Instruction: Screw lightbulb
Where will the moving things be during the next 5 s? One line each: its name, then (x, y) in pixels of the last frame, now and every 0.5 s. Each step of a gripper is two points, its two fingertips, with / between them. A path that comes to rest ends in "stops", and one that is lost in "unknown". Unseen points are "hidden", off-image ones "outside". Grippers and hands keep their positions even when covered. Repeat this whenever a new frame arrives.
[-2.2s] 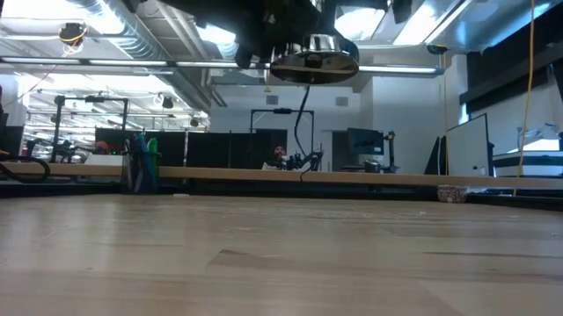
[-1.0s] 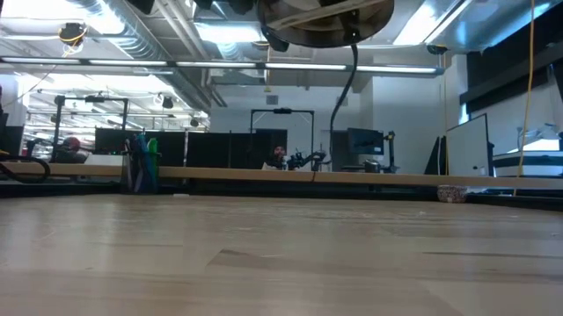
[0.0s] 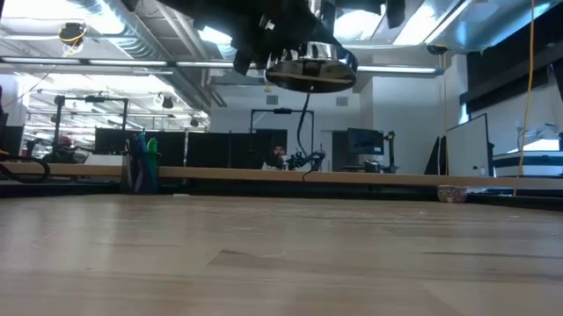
chrome lamp socket base: (313, 51) (317, 29) (317, 26) (315, 28) (307, 42) (308, 22) (302, 37) (303, 44) (303, 52) (304, 39) (304, 14)
robot's left gripper: (326, 57)/(339, 45) (332, 29)/(341, 11) outside (336, 38)/(342, 19) (318, 53)/(330, 42) (335, 9)/outside (331, 35)/(326, 5) (332, 36)/(328, 7) (319, 66)/(331, 52) (321, 62)/(330, 46) (330, 12)/outside

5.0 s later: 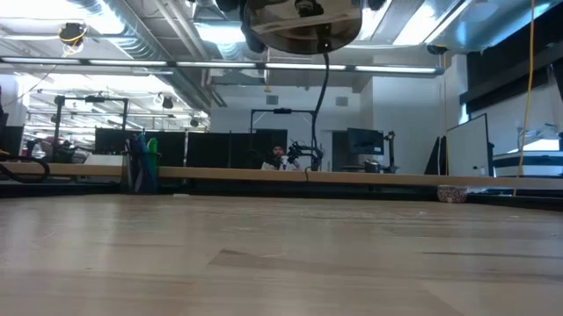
chrome lamp socket base: (304, 14) (303, 22) (301, 29) (299, 37) (301, 2) (313, 13) (310, 42) (309, 84) (308, 125) (307, 162) (309, 175)
white lightbulb: hidden hidden hidden hidden hidden hidden hidden hidden hidden (331, 56) (322, 71)
robot's left gripper: (330, 12)/outside outside (322, 35)/(327, 16) (314, 41)/(325, 26) outside outside (326, 52)/(334, 37) (317, 78)/(330, 70) (314, 109)/(325, 104) (316, 169)/(330, 171) (296, 178)/(304, 182)
robot's right gripper: outside outside outside outside outside outside outside outside/(297, 17) (369, 24)/(358, 51) (380, 115)/(373, 127) (373, 118)/(367, 130)

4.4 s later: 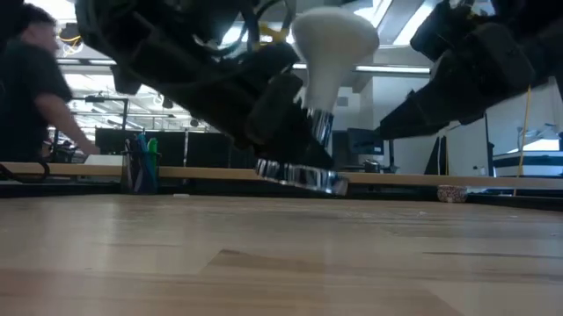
chrome lamp socket base: (307, 159) (309, 172) (310, 185) (312, 143) (314, 87) (316, 31) (311, 0) (314, 0) (313, 0) (306, 0) hidden
white lightbulb: (333, 53) (324, 68) (316, 83) hidden hidden hidden hidden hidden hidden hidden hidden
robot's left gripper: (318, 163)/(331, 164) (306, 181)/(317, 184) (264, 160)/(266, 161) (262, 160)/(264, 158) (274, 112)/(277, 99) outside outside outside outside outside outside
robot's right gripper: (381, 113)/(373, 125) (378, 117)/(372, 128) (332, 151)/(335, 157) (295, 177)/(301, 176) (294, 166)/(295, 165) outside/(292, 18) outside outside outside outside outside

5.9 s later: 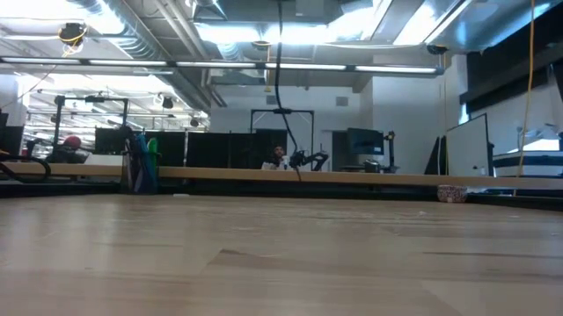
chrome lamp socket base: hidden (277, 0) (287, 0) (282, 0) (277, 0) (262, 0) (274, 7) (274, 9) (259, 3) (249, 0) (246, 0)

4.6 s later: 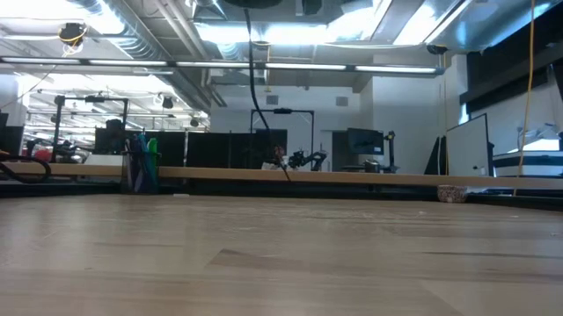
chrome lamp socket base: (247, 0) (246, 0) (252, 0) (259, 0) hidden hidden (267, 0) (264, 0) (254, 0) hidden (267, 0)

